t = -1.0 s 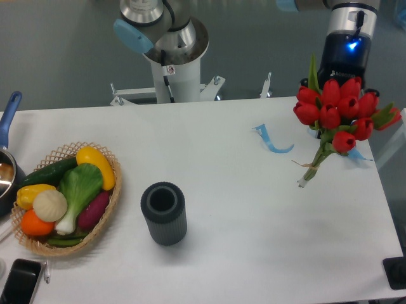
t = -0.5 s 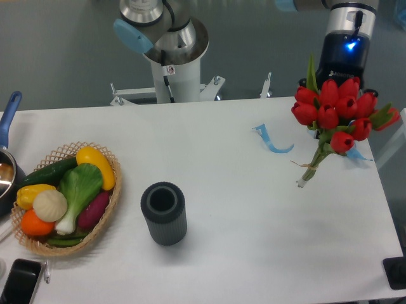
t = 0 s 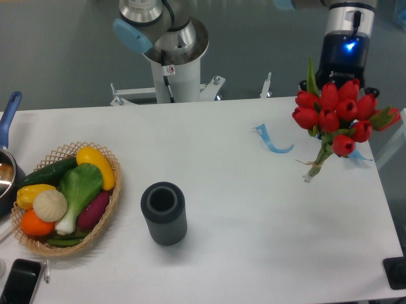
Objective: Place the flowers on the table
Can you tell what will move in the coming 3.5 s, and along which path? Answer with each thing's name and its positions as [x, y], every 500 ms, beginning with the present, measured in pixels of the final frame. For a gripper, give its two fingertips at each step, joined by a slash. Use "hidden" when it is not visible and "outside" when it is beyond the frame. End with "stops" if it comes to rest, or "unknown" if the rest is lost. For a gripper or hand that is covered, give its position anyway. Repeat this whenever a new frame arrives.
bouquet of red tulips: [339, 118] [317, 147] [292, 187] [275, 227] [267, 250] [264, 252] stops
gripper: [337, 138]/[319, 136] [328, 150]/[310, 149] [304, 184]/[289, 181] [291, 223]/[278, 218] [281, 242]/[269, 236] [294, 246]/[261, 230] [333, 216]/[293, 205] [350, 162]/[310, 146]

